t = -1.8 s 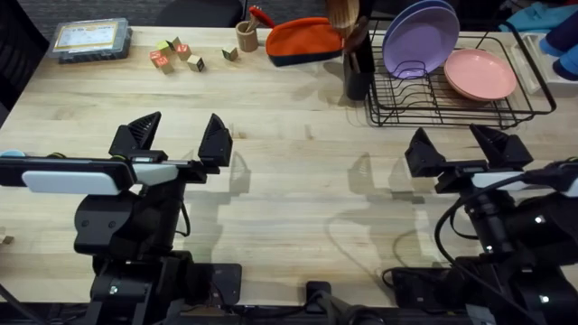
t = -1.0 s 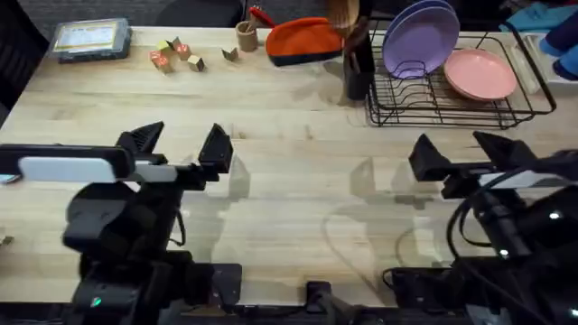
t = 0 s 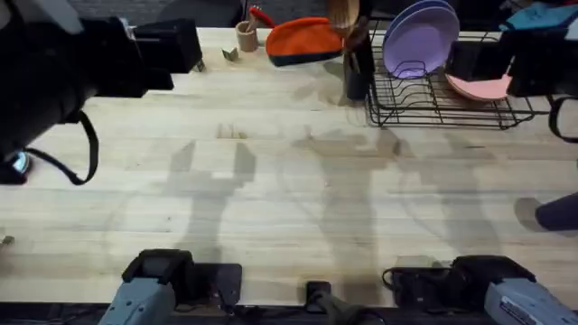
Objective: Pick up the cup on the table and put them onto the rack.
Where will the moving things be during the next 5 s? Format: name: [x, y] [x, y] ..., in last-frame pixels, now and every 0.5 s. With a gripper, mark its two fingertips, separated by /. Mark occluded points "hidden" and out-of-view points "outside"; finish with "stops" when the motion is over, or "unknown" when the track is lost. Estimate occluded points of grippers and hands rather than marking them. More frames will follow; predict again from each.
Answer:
robot's right gripper: [457, 47]/[519, 44] [458, 62]/[519, 59] [497, 96]/[571, 103] [561, 118]/outside outside outside outside outside outside [570, 155]/outside [547, 162]/outside

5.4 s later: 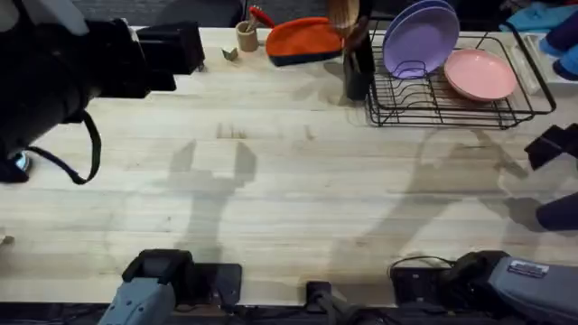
dark purple cup: [567, 210] [566, 207] [569, 192] [576, 158] [527, 78] [458, 61] [430, 68] [412, 77] [400, 88] stops
robot's right gripper: [545, 164]/outside [571, 179]/[571, 179] outside outside [552, 45]/[552, 45] [443, 36]/[443, 36] [402, 49]/[402, 49] [399, 58]/[399, 58] [387, 73]/[388, 73] [385, 74]/[385, 74] [383, 78]/[383, 78]

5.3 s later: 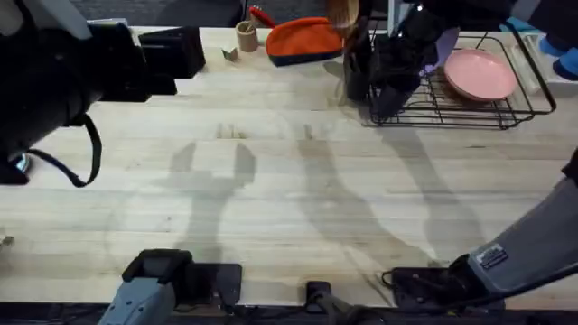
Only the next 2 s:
robot's right gripper: [381, 80]/[385, 80] [380, 83]/[388, 82] [389, 72]/[400, 71] [402, 47]/[450, 43] [423, 80]/[487, 66]

